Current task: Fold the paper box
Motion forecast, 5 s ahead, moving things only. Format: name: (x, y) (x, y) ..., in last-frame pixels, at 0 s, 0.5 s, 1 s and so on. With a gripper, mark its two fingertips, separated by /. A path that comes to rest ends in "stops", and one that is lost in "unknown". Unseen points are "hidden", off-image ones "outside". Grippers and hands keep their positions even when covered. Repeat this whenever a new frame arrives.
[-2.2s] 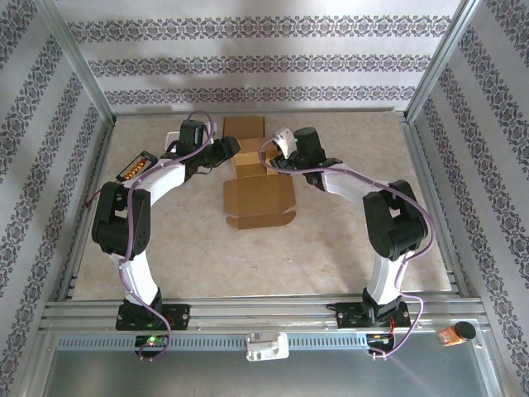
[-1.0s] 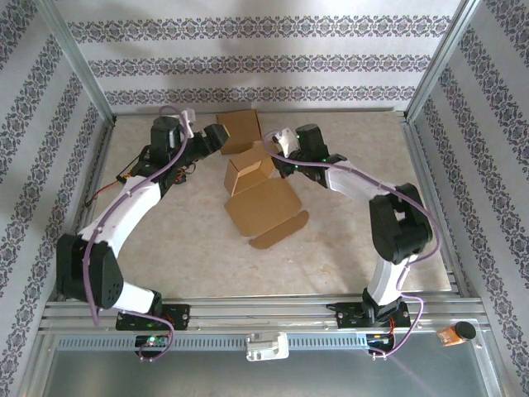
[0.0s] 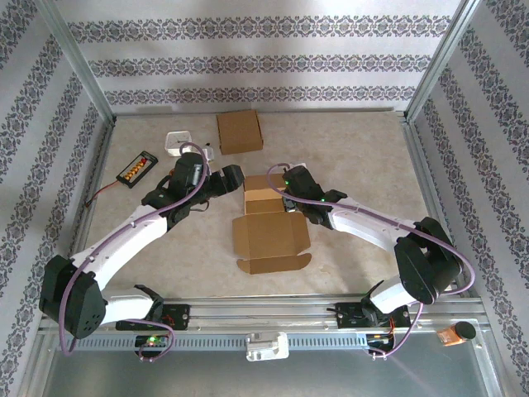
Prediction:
brown cardboard box with lid flaps: (270, 226) (269, 225) (269, 226) (270, 227) (271, 226) (273, 223) (274, 222) (279, 217) (291, 208) (303, 198) (297, 199)
robot's left gripper: (221, 181)/(241, 174) (236, 193)/(256, 185) (241, 186)/(257, 180) (242, 185)/(257, 179) (243, 185)/(258, 179) (242, 183)/(257, 177) (243, 182)/(258, 177) (239, 180)/(260, 174) (195, 159)/(223, 158) (200, 166)/(228, 169) (200, 172)/(228, 174)
robot's right gripper: (293, 191)/(293, 191) (293, 191)/(293, 191) (289, 192)/(293, 191) (285, 201)/(299, 196) (284, 203)/(299, 198) (290, 188)/(291, 187) (288, 188)/(293, 186) (289, 181)/(290, 181) (293, 142)/(294, 142) (272, 197)/(272, 197) (264, 216)/(255, 211)

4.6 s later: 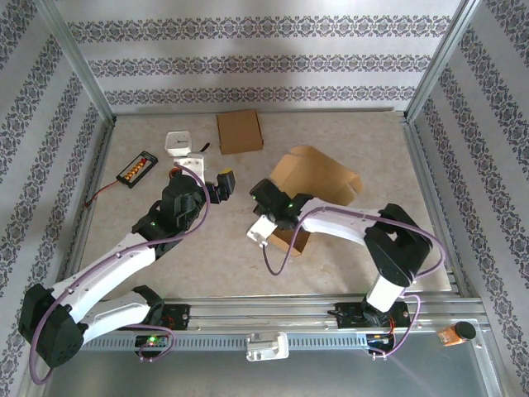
brown cardboard box with lid flaps: (306, 196) (295, 199) (286, 202) (285, 202) (277, 201) (261, 198) (249, 187) (248, 184) stops
robot's left gripper: (201, 168)/(229, 171) (201, 172)/(229, 175) (217, 165)/(243, 172) (223, 173)/(247, 181) (225, 174)/(249, 183) (220, 180)/(244, 189) (211, 178)/(236, 183) (199, 151)/(221, 159) (210, 150)/(223, 168) (211, 152)/(221, 172) (216, 146)/(222, 160)
robot's right gripper: (268, 209)/(267, 208) (263, 213)/(255, 207) (305, 171)/(325, 154) (309, 182)/(329, 183) (301, 194)/(309, 190) (289, 177)/(289, 177) (277, 174)/(284, 163) (285, 161)/(301, 150) (275, 164)/(290, 154) (278, 167)/(285, 161) (281, 166)/(283, 164)

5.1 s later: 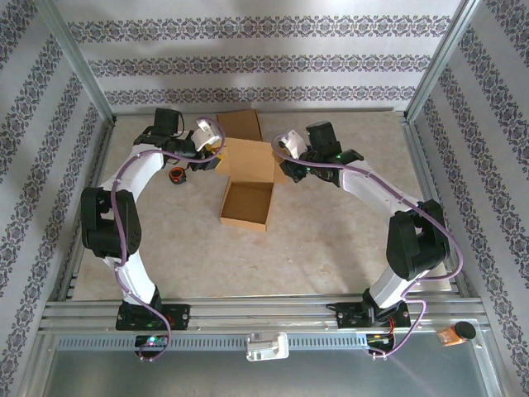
brown cardboard box with lid flaps: (248, 180) (251, 176) (259, 167) (269, 168) (273, 172) (275, 176) (277, 181) (278, 186) stops
robot's left gripper: (217, 149)/(222, 159) (218, 157)/(219, 158) (231, 157)/(231, 157) (247, 164)/(247, 164) (251, 165)/(251, 165) (257, 175)/(257, 175) (258, 181)/(258, 181) (257, 195)/(258, 195) (254, 200)/(260, 201) (247, 194)/(254, 195) (234, 192)/(243, 186)
robot's right gripper: (282, 165)/(283, 164) (281, 161)/(281, 161) (284, 150)/(284, 150) (290, 150)/(290, 150) (294, 155)/(294, 155) (295, 159)/(296, 159) (298, 166)/(298, 166) (298, 175)/(299, 175) (294, 189)/(308, 187) (295, 190)/(320, 183) (313, 140)/(335, 146)

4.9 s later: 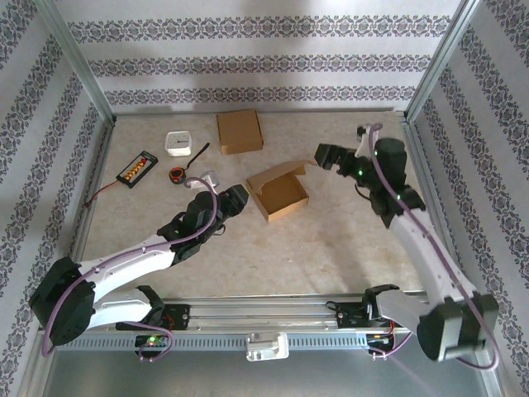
robot's left gripper: (236, 193)/(244, 188) (237, 194)/(244, 181) (253, 197)/(255, 180) (248, 188)/(253, 171) (241, 177)/(252, 169) (251, 186)/(261, 179) (254, 187)/(260, 184) (256, 188)/(260, 186) (246, 180)/(257, 176) (252, 196)/(258, 194) (249, 193)/(260, 190)
robot's right gripper: (318, 148)/(341, 152) (294, 144)/(310, 155) (294, 169)/(305, 177) (295, 181)/(308, 187) (301, 169)/(317, 176) (295, 181)/(306, 185) (292, 188)/(303, 192) (293, 188)/(303, 193) (298, 183)/(313, 190) (300, 194)/(309, 198) (299, 187)/(308, 191)

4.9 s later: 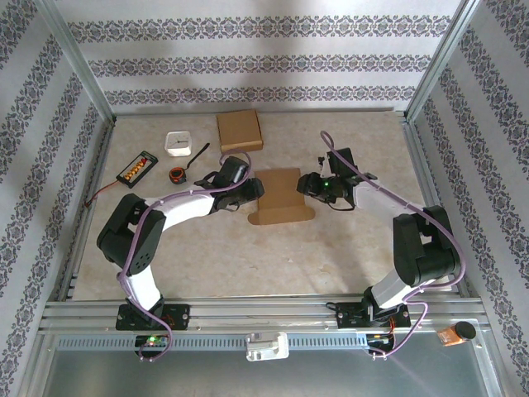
brown cardboard box with lid flaps: (279, 197) (279, 197) (279, 197) (280, 194) (281, 189) (283, 185) (285, 184) (288, 183) (291, 181) (294, 180) (296, 177)
robot's left gripper: (249, 194)/(260, 190) (249, 194)/(260, 190) (250, 194)/(262, 190) (255, 197)/(265, 194) (245, 189)/(261, 181) (257, 189)/(270, 179) (261, 191)/(271, 181) (256, 188)/(267, 177) (267, 189)/(278, 178) (269, 191)/(280, 180) (276, 187)/(283, 180)
robot's right gripper: (299, 188)/(309, 192) (298, 195)/(306, 199) (297, 191)/(306, 195) (297, 192)/(303, 195) (301, 187)/(303, 189) (305, 186)/(307, 187) (308, 184)/(309, 186) (311, 184)/(313, 185) (314, 182)/(316, 184) (316, 182)/(317, 184) (317, 180)/(320, 184)

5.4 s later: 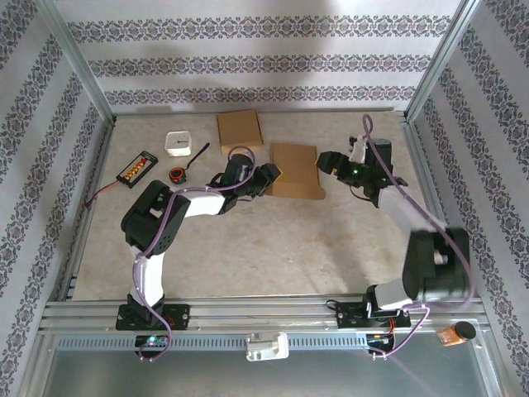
brown cardboard box with lid flaps: (294, 171) (275, 160) (264, 157) (262, 158) (264, 160) (266, 178) (268, 192) (268, 196) stops
robot's left gripper: (273, 181)/(280, 173) (252, 164)/(258, 155) (246, 172)/(252, 162) (245, 169)/(249, 158) (225, 153)/(238, 139) (184, 147)/(212, 148) (197, 159)/(223, 173) (202, 165)/(229, 183) (201, 165)/(228, 182) (212, 168)/(237, 183) (220, 175)/(241, 193)
robot's right gripper: (317, 161)/(330, 169) (273, 195)/(290, 167) (275, 179)/(278, 153) (273, 164)/(274, 153) (272, 172)/(276, 159) (271, 183)/(272, 167) (276, 201)/(276, 188) (277, 207)/(277, 187) (271, 190)/(276, 165) (295, 168)/(311, 164) (299, 182)/(309, 180)

